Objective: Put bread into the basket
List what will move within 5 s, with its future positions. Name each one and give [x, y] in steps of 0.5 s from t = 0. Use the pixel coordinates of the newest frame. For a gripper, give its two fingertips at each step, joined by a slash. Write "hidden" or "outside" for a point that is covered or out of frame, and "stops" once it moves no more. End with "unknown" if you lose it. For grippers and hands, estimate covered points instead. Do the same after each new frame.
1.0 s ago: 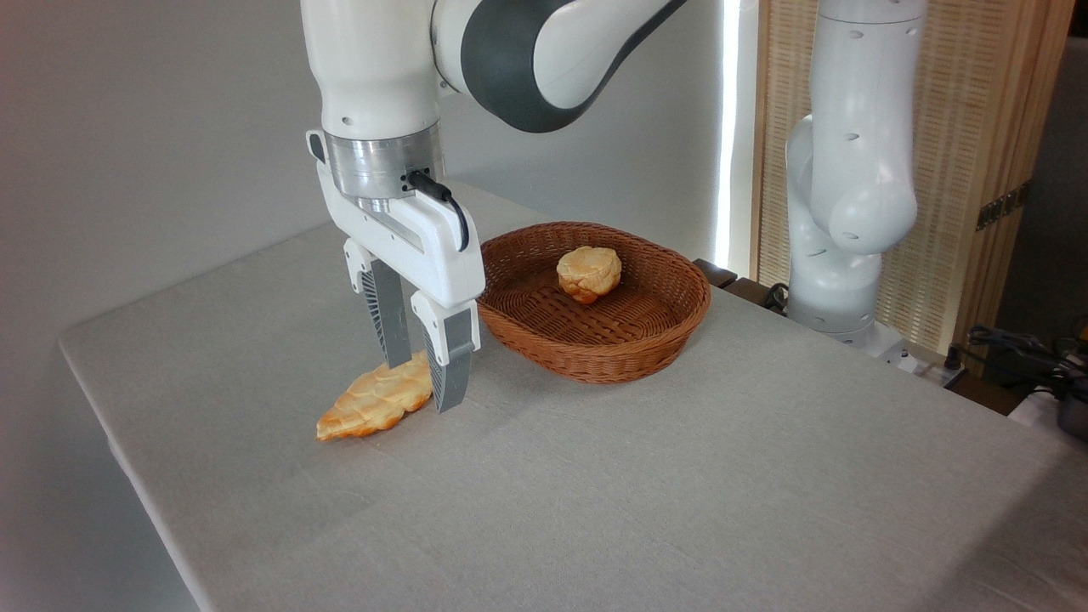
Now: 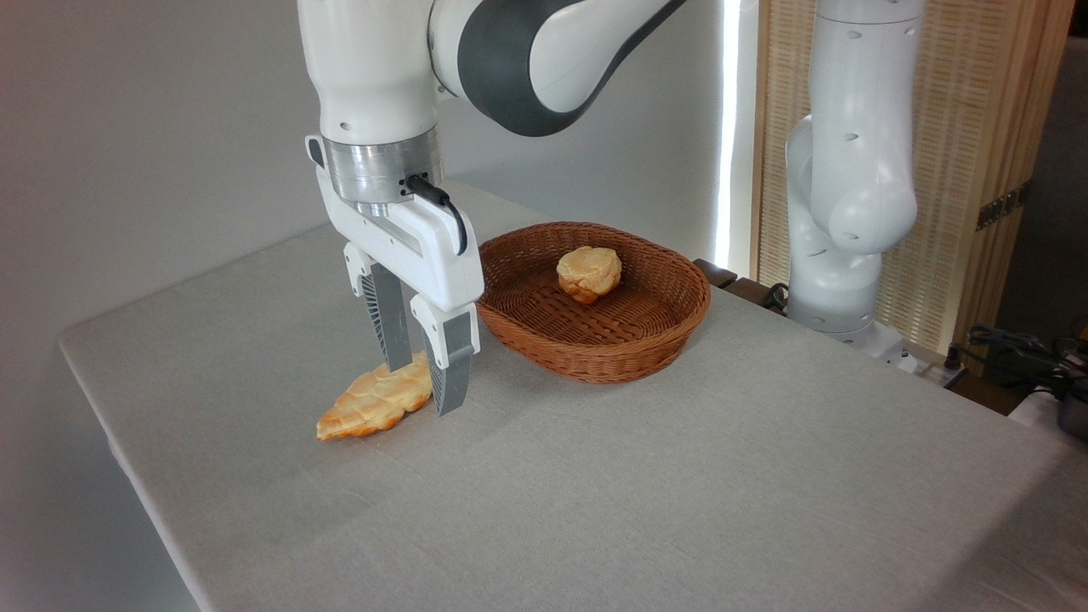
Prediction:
long golden croissant: [386, 396] [386, 396] [386, 396] [386, 396] [386, 396] [386, 396] [386, 396] [390, 382] [402, 346] [413, 309] [522, 261]
robot gripper: [400, 367]/[451, 413] [399, 367]/[450, 412] [398, 367]/[449, 412] [396, 368]/[446, 410] [391, 370]/[434, 405] [390, 373]/[430, 405] [388, 377]/[426, 406] [392, 363]/[426, 390] [401, 325]/[434, 350] [411, 286]/[442, 309] [519, 242]/[547, 257]

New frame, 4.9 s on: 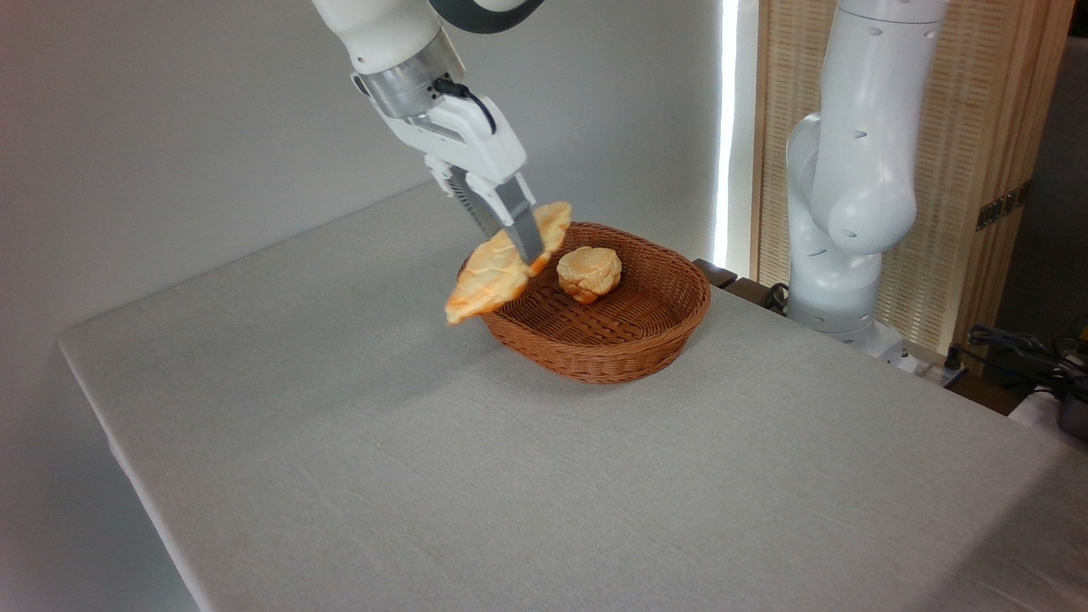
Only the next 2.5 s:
long golden croissant: [508, 264] [576, 250] [583, 272] [594, 296] [600, 311] [600, 311]
robot gripper: [505, 245]/[534, 260] [575, 233]/[602, 245] [575, 229]/[607, 243] [508, 257]/[551, 279] [444, 299]/[496, 331] [410, 337]/[466, 376]

